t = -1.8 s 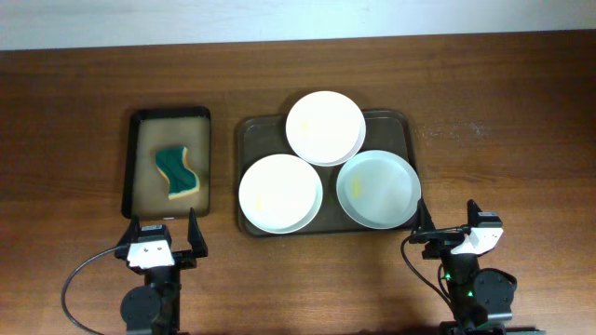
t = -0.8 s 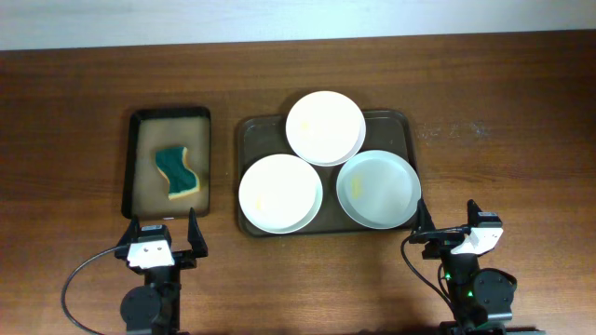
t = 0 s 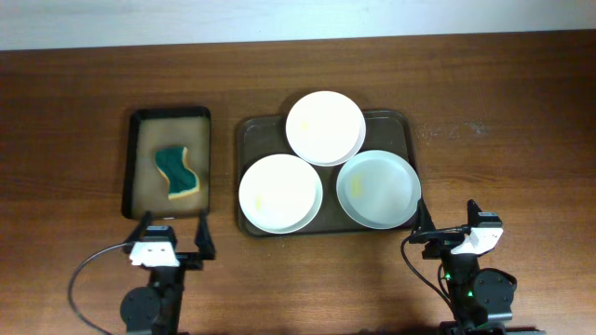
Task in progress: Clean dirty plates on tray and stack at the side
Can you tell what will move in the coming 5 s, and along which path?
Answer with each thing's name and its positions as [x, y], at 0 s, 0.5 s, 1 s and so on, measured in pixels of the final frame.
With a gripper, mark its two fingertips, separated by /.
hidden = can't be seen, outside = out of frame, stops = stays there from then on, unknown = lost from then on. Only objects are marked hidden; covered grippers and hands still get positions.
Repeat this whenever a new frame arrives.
green and yellow sponge: [177, 172] [177, 172] [177, 172] [177, 172] [177, 172] [175, 174] [173, 176] [172, 176] [171, 175] [171, 177] [156, 150]
robot's left gripper: [152, 212]/[202, 210] [182, 207]/[236, 246] [131, 136]/[190, 137] [136, 155]/[180, 137] [155, 188]/[192, 170] [169, 183]/[182, 177] [162, 168]/[181, 159] [155, 192]/[193, 174] [169, 190]/[181, 184] [166, 177]/[180, 171] [161, 158]/[162, 158]

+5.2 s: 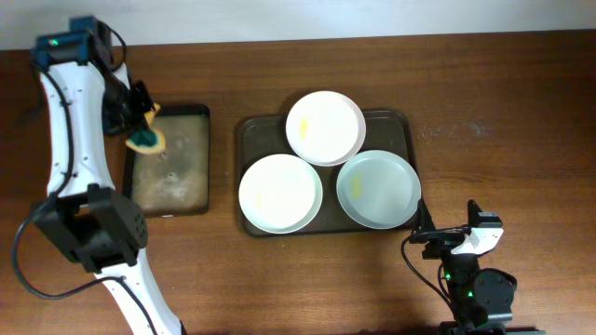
green and yellow sponge: [145, 130] [155, 106] [158, 91] [136, 65] [130, 67] [145, 96] [148, 104] [152, 117] [155, 131] [168, 143] [215, 145]
robot's left gripper: [147, 128]/[147, 128] [163, 118]/[164, 118] [157, 84]/[157, 83] [136, 55]/[136, 55] [152, 105]/[152, 105] [147, 109]/[148, 109] [134, 89]/[134, 89] [134, 90]/[134, 90] [150, 131]/[150, 131] [158, 156]/[159, 156] [126, 94]/[127, 94]

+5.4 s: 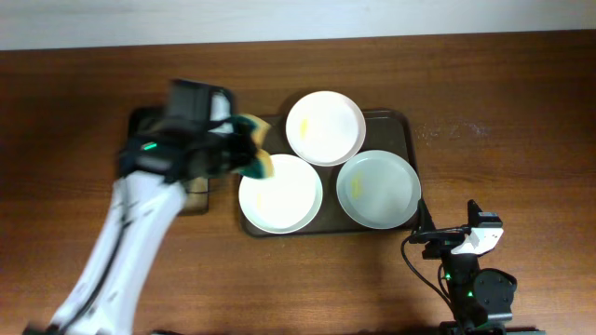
green and yellow sponge: [253, 146] [265, 171] [277, 195] [277, 195] [277, 195] [277, 195] [278, 191] [279, 190] [278, 195] [276, 198] [274, 198]
robot's left gripper: [257, 150]/[257, 150] [280, 191]/[280, 191] [279, 191]/[280, 191] [279, 191]/[280, 191] [279, 191]/[280, 191] [279, 191]/[280, 191] [279, 187]/[279, 187] [281, 183]/[282, 183] [276, 194]/[279, 194] [269, 194]/[289, 188] [277, 193]/[277, 193]
robot's right gripper: [422, 201]/[468, 201] [400, 208]/[435, 200] [411, 196]/[450, 194] [369, 160]/[384, 164] [318, 173]/[334, 173] [308, 183]/[326, 181] [317, 184]/[322, 183] stops

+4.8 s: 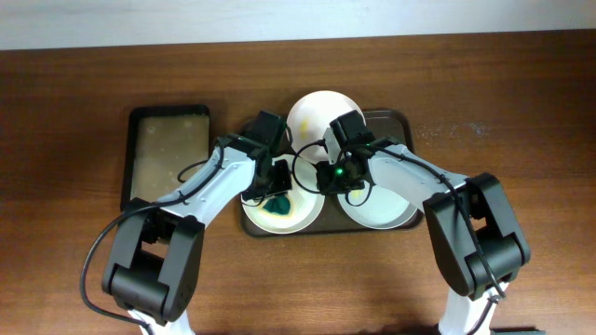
green and yellow sponge: [276, 198] [271, 198] [261, 191] [278, 176] [267, 183] [268, 188] [261, 198] [235, 200] [197, 195] [187, 195] [187, 196]
white plate: [282, 194] [281, 194] [280, 194] [280, 194] [280, 194] [280, 194] [280, 194] [282, 187] [286, 175] [290, 152] [312, 131]
robot's left gripper: [271, 193]/[282, 190] [264, 194]/[264, 194] [245, 182]/[245, 182] [279, 173]/[279, 173] [245, 178]/[245, 178] [257, 171]/[257, 171] [259, 199]/[259, 199] [229, 179]/[229, 179] [178, 181]/[178, 181] [174, 189]/[174, 189] [174, 188]/[174, 188]
robot's right gripper: [319, 187]/[321, 187] [318, 187]/[321, 187] [318, 187]/[320, 187] [318, 187]/[321, 187] [317, 187]/[320, 187] [318, 188]/[320, 187] [319, 188]/[321, 187] [319, 188]/[319, 188] [329, 172]/[329, 172] [320, 130]/[321, 130] [330, 108]/[330, 108]

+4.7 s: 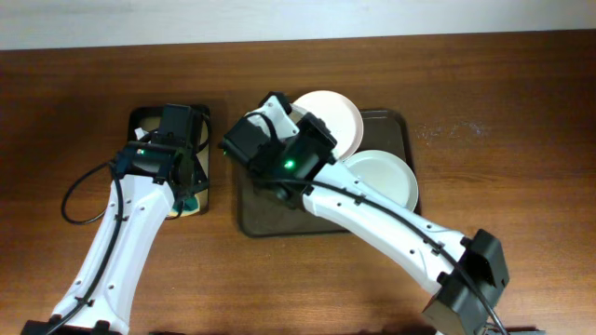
green and yellow sponge: [187, 196] [187, 196] [187, 196] [187, 196] [187, 196] [187, 196] [187, 196] [193, 188] [208, 180] [221, 174] [259, 177]
white plate: [292, 141] [321, 133] [346, 148] [429, 120] [459, 145] stops
pale pink plate: [323, 128] [323, 128] [323, 128] [323, 128] [323, 128] [323, 128] [323, 128] [297, 156] [281, 172] [278, 174] [275, 181]
robot's left gripper: [174, 188]/[174, 188] [174, 188]/[174, 188] [175, 187]/[175, 187] [175, 187]/[175, 187] [175, 187]/[175, 187] [175, 186]/[175, 186] [175, 186]/[175, 186] [176, 181]/[176, 181] [203, 175]/[203, 175] [214, 173]/[214, 173] [259, 169]/[259, 169]
robot's right gripper: [321, 123]/[321, 123] [330, 108]/[330, 108] [351, 123]/[352, 123] [476, 135]/[476, 136] [490, 148]/[504, 159] [396, 120]/[419, 125] [352, 135]/[371, 135] [338, 144]/[338, 144] [309, 168]/[316, 166] [311, 160]/[311, 160] [311, 174]/[311, 174]

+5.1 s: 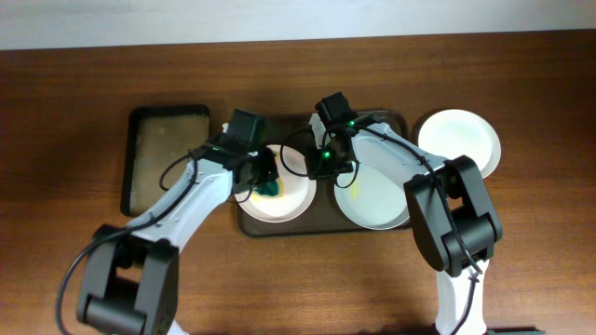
green and yellow sponge: [268, 178] [263, 188] [268, 178] [272, 178] [257, 180] [256, 180] [251, 189] [202, 185] [166, 182] stops
pale pink plate: [275, 183] [277, 185] [277, 184] [277, 183] [277, 183] [277, 183] [277, 183] [296, 167] [305, 143] [313, 125] [322, 121]
robot's left gripper: [264, 172]/[264, 172] [259, 185]/[259, 185] [253, 172]/[253, 172] [276, 170]/[276, 170] [228, 171]/[228, 171] [267, 182]/[267, 182] [247, 196]/[247, 196] [185, 165]/[185, 165] [152, 177]/[152, 177] stops
robot's right gripper: [310, 175]/[310, 175] [314, 176]/[315, 176] [316, 176]/[316, 176] [316, 176]/[317, 176] [317, 176]/[317, 176] [317, 176]/[317, 176] [317, 176]/[317, 176] [331, 156]/[331, 156] [326, 120]/[326, 120] [314, 107]/[314, 107] [357, 117]/[357, 117]

